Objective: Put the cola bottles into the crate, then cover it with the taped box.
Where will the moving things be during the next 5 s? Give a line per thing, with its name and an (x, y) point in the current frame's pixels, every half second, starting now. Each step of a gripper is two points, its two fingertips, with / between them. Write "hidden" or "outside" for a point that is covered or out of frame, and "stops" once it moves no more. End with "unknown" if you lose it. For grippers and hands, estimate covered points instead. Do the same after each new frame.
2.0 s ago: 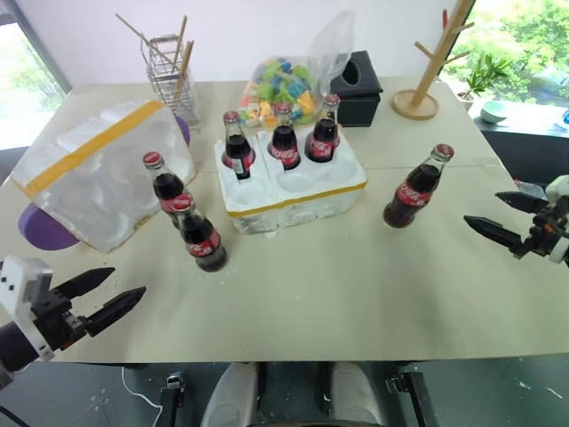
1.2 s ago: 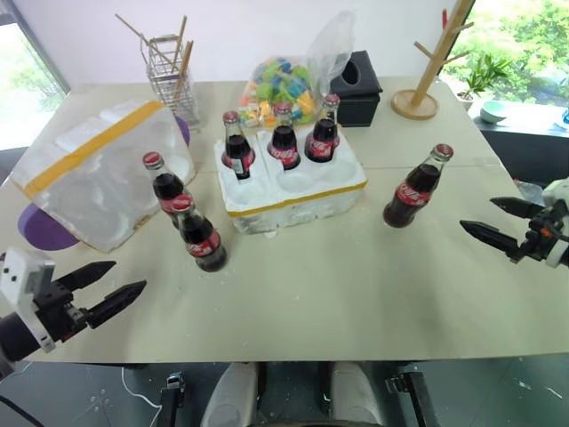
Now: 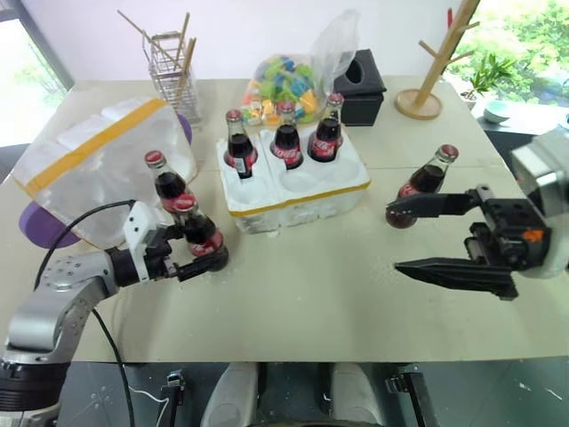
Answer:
glass cola bottle: (203, 237) (222, 222) (299, 141) (300, 150) (301, 159) (303, 163) (302, 163) (303, 162) (301, 162) stops
glass cola bottle: (174, 191) (180, 189) (177, 186) (178, 186) (179, 187) (181, 186) (179, 187) (181, 154) (215, 149) (242, 167) (247, 173)
left gripper: (195, 226)/(223, 254) (218, 213)/(246, 240) (298, 134)/(321, 155) (246, 161)/(275, 182) (195, 187)/(229, 210) (160, 185)/(195, 205) (170, 179)/(198, 194) (188, 146)/(213, 169) (215, 142)/(242, 167) (237, 156)/(265, 183) (225, 143)/(250, 172)
right gripper: (386, 207)/(393, 265) (370, 193)/(371, 249) (380, 170)/(365, 214) (384, 172)/(368, 214) (388, 175)/(371, 214) (382, 171)/(366, 210) (378, 170)/(362, 208) (376, 172)/(358, 209) (377, 173)/(357, 210) (379, 176)/(358, 212) (421, 191)/(390, 215)

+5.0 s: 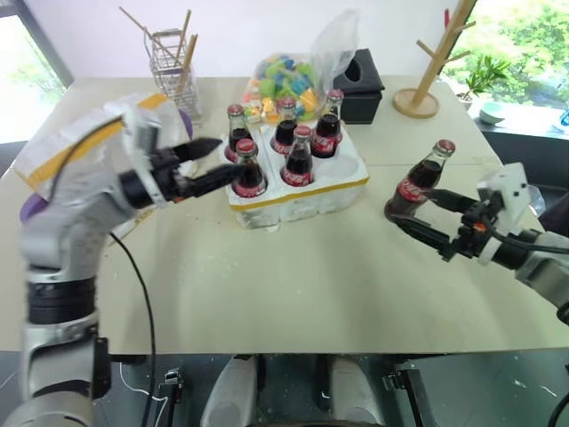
glass cola bottle: (298, 162) (289, 163) (287, 164) (283, 163) (283, 163) (279, 162) (278, 162) (280, 161) (283, 161) (285, 161) (289, 162)
glass cola bottle: (248, 173) (240, 173) (236, 173) (233, 173) (233, 173) (229, 173) (228, 173) (229, 173) (231, 172) (234, 172) (239, 172)
glass cola bottle: (416, 184) (408, 183) (407, 178) (382, 102) (338, 135) (323, 151) (320, 152) (322, 151) (324, 150) (326, 150) (332, 152)
white foam box with yellow tape: (106, 166) (97, 171) (93, 172) (87, 175) (88, 175) (84, 177) (86, 176) (91, 170) (100, 150) (192, 64) (259, 58)
left gripper: (222, 141)/(248, 168) (271, 183)/(283, 225) (281, 193)/(290, 238) (257, 182)/(272, 223) (259, 178)/(274, 219) (236, 175)/(252, 217) outside (36, 216)/(53, 235) (41, 191)/(55, 207) (116, 98)/(123, 114) (176, 92)/(182, 108)
right gripper: (421, 191)/(389, 216) (423, 188)/(394, 203) (417, 179)/(386, 188) (380, 105)/(348, 119) (341, 130)/(314, 150) (361, 133)/(337, 160) (398, 122)/(380, 159) (395, 124)/(378, 161) (395, 147)/(378, 184) (401, 152)/(381, 187) (401, 146)/(379, 178)

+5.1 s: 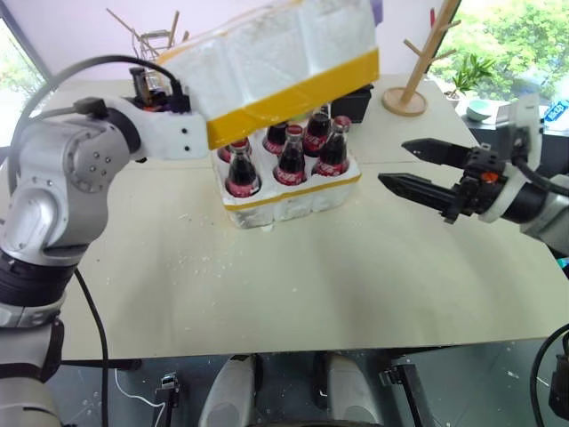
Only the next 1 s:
white foam box with yellow tape: (271, 67) (269, 107) (279, 138)
left gripper: (188, 101)/(194, 117) (187, 116)/(193, 129) (189, 147)/(195, 164)

